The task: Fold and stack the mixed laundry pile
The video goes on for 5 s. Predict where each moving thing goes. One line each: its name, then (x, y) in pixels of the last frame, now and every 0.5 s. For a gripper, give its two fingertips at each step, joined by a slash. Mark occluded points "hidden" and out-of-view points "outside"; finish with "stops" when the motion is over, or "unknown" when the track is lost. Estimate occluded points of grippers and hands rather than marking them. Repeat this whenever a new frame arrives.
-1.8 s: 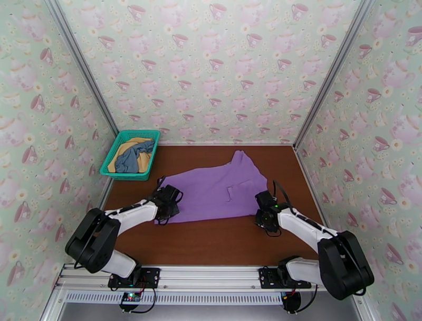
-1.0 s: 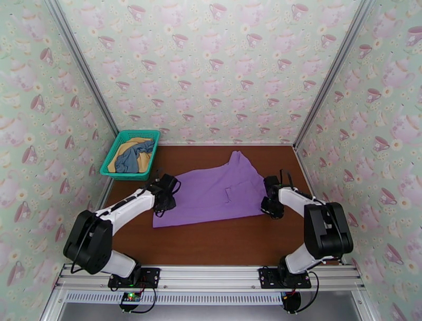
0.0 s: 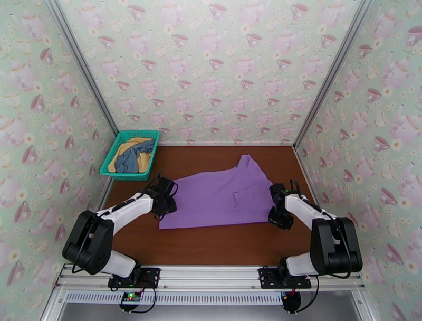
purple t-shirt: (223, 196) (223, 196) (223, 196) (223, 196) (224, 196) (224, 196) (223, 196) (222, 199) (221, 203) stops
left gripper: (169, 213)/(171, 211) (163, 185)/(173, 182) (162, 183)/(172, 179) (165, 184)/(172, 181) (176, 183)/(177, 182) (175, 176)/(177, 176) (173, 178)/(174, 177) (172, 183)/(173, 183) (171, 190)/(173, 189) (171, 190)/(176, 189) (170, 188)/(179, 186)
right gripper: (272, 220)/(280, 225) (264, 171)/(271, 174) (249, 164)/(256, 166) (249, 170)/(256, 172) (250, 159)/(255, 161) (254, 163)/(256, 164) (257, 164)/(259, 165) (260, 174)/(262, 176) (263, 188)/(265, 189) (265, 196)/(267, 198) (264, 198)/(266, 199)

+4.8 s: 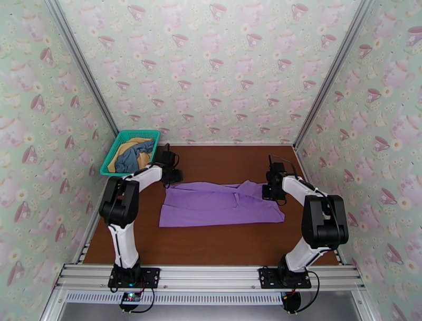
left gripper: (171, 185)/(181, 183) (169, 193)/(177, 191) (169, 195)/(177, 193) (169, 197)/(176, 195) (167, 195)/(174, 193) (164, 190)/(171, 189) (164, 197)/(171, 196) (165, 202)/(171, 200) (167, 203)/(173, 201) (168, 203)/(174, 201) (168, 197)/(176, 194)
right gripper: (264, 197)/(266, 199) (264, 198)/(266, 199) (264, 198)/(266, 199) (264, 198)/(266, 199) (248, 192)/(251, 194) (222, 181)/(227, 186) (207, 186)/(211, 189) (197, 189)/(201, 192) (196, 190)/(199, 193) (194, 193)/(198, 197) (190, 181)/(194, 185)

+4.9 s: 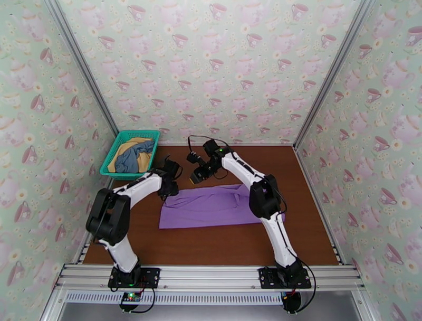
left gripper: (167, 197)/(176, 195) (168, 195)/(176, 192) (169, 191)/(175, 189) (172, 186)/(175, 185) (173, 179)/(174, 178) (171, 183)/(173, 183) (170, 185)/(172, 185) (169, 185)/(171, 184) (168, 185)/(170, 183) (164, 192)/(169, 190) (164, 207)/(171, 204)
right gripper: (190, 180)/(194, 184) (191, 184)/(195, 189) (192, 188)/(196, 192) (191, 181)/(194, 186) (191, 169)/(194, 176) (188, 173)/(192, 178) (185, 177)/(187, 182) (182, 180)/(184, 183) (180, 182)/(182, 185) (178, 189)/(180, 191) (179, 178)/(181, 181)

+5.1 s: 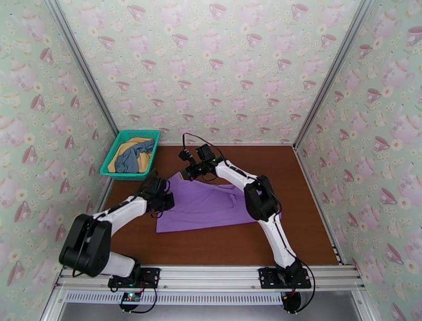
left gripper: (164, 210)/(172, 207) (165, 197)/(173, 194) (163, 197)/(171, 194) (159, 196)/(167, 192) (155, 194)/(162, 190) (153, 196)/(160, 192) (152, 197)/(159, 192) (153, 200)/(160, 196) (158, 201)/(164, 198) (175, 197)/(178, 195) (174, 197)/(177, 195)
right gripper: (179, 175)/(181, 178) (179, 175)/(181, 178) (179, 182)/(181, 184) (178, 192)/(180, 195) (177, 203)/(180, 207) (172, 192)/(175, 196) (168, 197)/(171, 201) (182, 193)/(185, 198) (201, 189)/(204, 194) (237, 188)/(241, 190) (238, 181)/(243, 185)

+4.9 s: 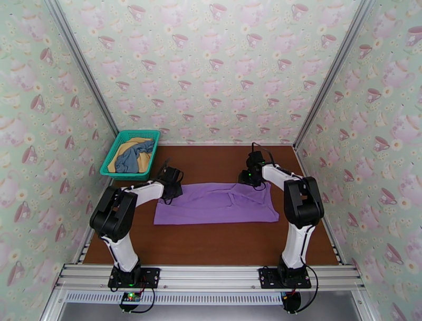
purple t-shirt: (216, 203) (216, 203) (216, 203) (216, 203) (216, 203) (218, 201) (222, 197) (225, 194) stops
left gripper: (174, 197)/(177, 195) (174, 197)/(177, 195) (174, 197)/(177, 195) (174, 197)/(178, 195) (175, 197)/(178, 195) (176, 197)/(180, 195) (178, 198)/(183, 195) (179, 199)/(186, 195) (175, 205)/(183, 200) (174, 207)/(180, 203) (176, 203)/(178, 202)
right gripper: (239, 181)/(243, 185) (237, 180)/(242, 184) (239, 182)/(241, 184) (241, 188)/(244, 191) (244, 195)/(247, 197) (246, 189)/(249, 191) (247, 179)/(250, 182) (248, 170)/(252, 172) (213, 209)/(219, 213) (188, 238)/(194, 243) (187, 236)/(190, 239)

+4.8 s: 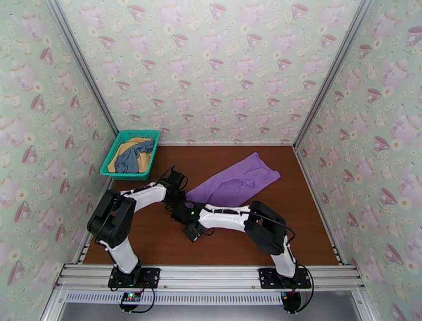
purple t-shirt: (227, 193) (225, 196) (230, 192) (235, 188) (235, 188) (236, 190) (237, 194) (237, 194) (231, 196) (221, 198) (213, 201)
left gripper: (178, 203)/(180, 202) (172, 203)/(174, 201) (195, 192)/(197, 191) (217, 181)/(219, 180) (214, 184)/(221, 183) (206, 189)/(210, 188) (205, 181)/(209, 180) (201, 185)/(204, 184) (198, 187)/(201, 185) (196, 179)/(199, 179) (192, 175)/(195, 174)
right gripper: (190, 236)/(193, 240) (183, 235)/(186, 238) (207, 221)/(210, 223) (231, 206)/(233, 208) (231, 199)/(235, 203) (220, 204)/(223, 206) (206, 202)/(209, 204) (213, 177)/(216, 179) (220, 169)/(223, 171) (218, 175)/(221, 178) (219, 177)/(222, 179)

